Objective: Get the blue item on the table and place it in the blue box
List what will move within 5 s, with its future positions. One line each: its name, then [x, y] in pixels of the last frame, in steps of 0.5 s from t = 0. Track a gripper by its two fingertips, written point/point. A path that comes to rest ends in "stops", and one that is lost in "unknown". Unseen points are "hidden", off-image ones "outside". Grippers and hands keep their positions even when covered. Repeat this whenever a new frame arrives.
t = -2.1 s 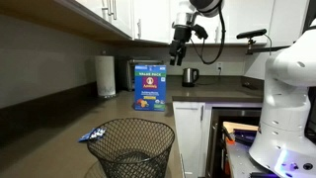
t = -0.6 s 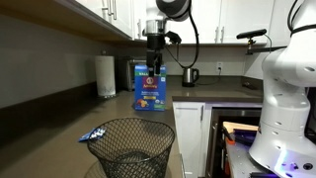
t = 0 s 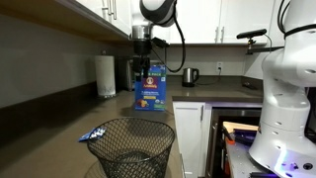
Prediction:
small blue snack packet: [93, 134] [93, 134] [93, 134] [93, 134] [93, 134] [93, 134] [91, 133] [93, 131] [103, 128] [114, 126] [126, 109]
gripper: [146, 78]/[139, 82] [145, 81]/[138, 84] [137, 93]/[131, 99] [121, 105]/[114, 112] [109, 113]/[101, 120] [102, 121]/[95, 129] [99, 131]/[93, 139] [96, 132]/[93, 136] [101, 133]/[100, 134] [119, 131]/[119, 132] [136, 113]/[135, 114]

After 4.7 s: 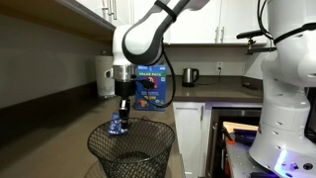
small blue snack packet: [117, 125] [130, 101] [140, 78] [143, 59] [145, 54] [147, 52] [150, 50] [155, 48] [153, 51] [152, 53] hidden
gripper: [125, 127]/[125, 128] [140, 105]/[140, 106] [148, 81]/[148, 81] [150, 66]/[150, 66] [152, 59]/[151, 59] [153, 56]/[152, 56] [156, 55]/[155, 55] [160, 52]/[160, 52] [160, 55]/[159, 55] [155, 58]/[153, 58] [154, 59]/[147, 59]

